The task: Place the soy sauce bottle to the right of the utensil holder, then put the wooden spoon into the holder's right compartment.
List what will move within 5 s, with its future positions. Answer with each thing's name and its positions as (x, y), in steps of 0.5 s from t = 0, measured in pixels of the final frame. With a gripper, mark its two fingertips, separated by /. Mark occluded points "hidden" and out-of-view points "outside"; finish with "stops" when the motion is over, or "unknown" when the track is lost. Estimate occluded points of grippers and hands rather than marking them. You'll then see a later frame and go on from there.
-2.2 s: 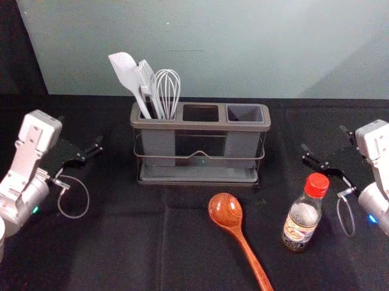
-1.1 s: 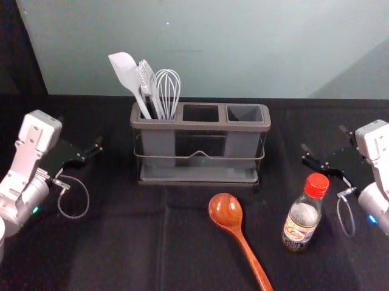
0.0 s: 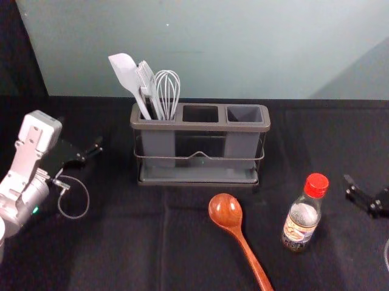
soy sauce bottle with red cap: (305, 214) (305, 214) (305, 214) (305, 214) (305, 214) (305, 214) (305, 214) (306, 210) (309, 200) (322, 179) (311, 163)
robot's right gripper: (346, 179)/(388, 159) (342, 208)/(383, 182) (317, 209)/(354, 184) (298, 202)/(333, 178) (288, 195)/(323, 171) (287, 192)/(322, 169) (297, 191)/(322, 175) (305, 187)/(320, 179) (308, 178)/(322, 168) (322, 157)/(336, 147) (309, 139)/(323, 131)

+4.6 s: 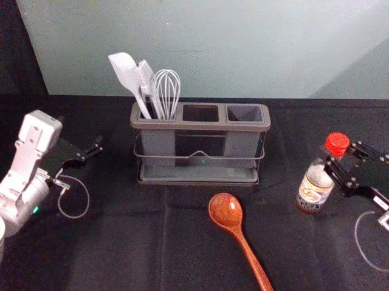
soy sauce bottle with red cap: (321, 175) (308, 160) (297, 148) (289, 144) (283, 140) (281, 140) stops
robot's right gripper: (321, 151)/(335, 142) (307, 138)/(320, 129) (294, 125)/(307, 117) (286, 119)/(298, 111) (280, 117)/(292, 110) (278, 118)/(290, 110) (276, 109)/(299, 96) (275, 103)/(309, 82) (269, 126)/(303, 101) (249, 165)/(282, 136) (237, 191)/(268, 162)

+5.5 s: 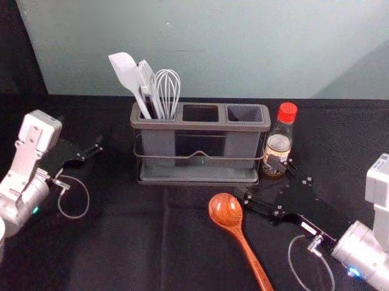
wooden spoon: (239, 236) (239, 236) (239, 236) (239, 236) (239, 236) (239, 236) (239, 236) (239, 236) (239, 236) (249, 237) (274, 247)
robot's right gripper: (237, 190)/(268, 161) (230, 225)/(258, 202) (225, 232)/(255, 212) (212, 219)/(243, 198) (209, 216)/(241, 197) (206, 217)/(238, 199) (206, 219)/(237, 201) (207, 222)/(238, 203) (209, 221)/(235, 205) (214, 220)/(240, 203) (241, 232)/(266, 213)

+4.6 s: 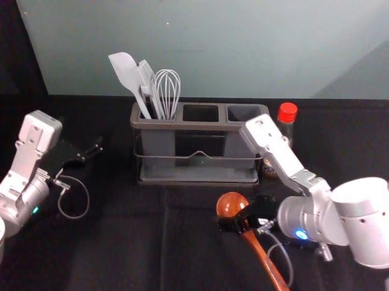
wooden spoon: (250, 237) (280, 250) (283, 253) (282, 245) (274, 192) (272, 151) (273, 139) (273, 130) (274, 83) (261, 53) (251, 44)
robot's right gripper: (217, 222)/(244, 204) (247, 235)/(272, 217) (251, 240)/(276, 222) (250, 232)/(275, 214) (243, 172)/(271, 149) (237, 127)/(270, 100) (245, 117)/(280, 91) (245, 116)/(281, 91) (247, 64)/(285, 37) (235, 35)/(273, 8) (226, 28)/(263, 3)

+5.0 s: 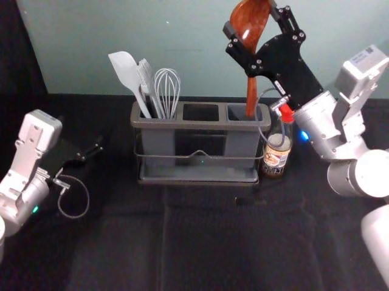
wooden spoon: (251, 44) (243, 61) (240, 82) (241, 96) (245, 108) (240, 117) (235, 122) stops
robot's right gripper: (226, 28)/(263, 3) (221, 40)/(256, 17) (218, 63)/(252, 42) (219, 78)/(252, 57) (223, 85)/(257, 65) (227, 60)/(270, 36) (269, 79)/(317, 56) (327, 106)/(374, 89) (322, 137)/(362, 122) (312, 124)/(350, 109) (307, 122)/(344, 106)

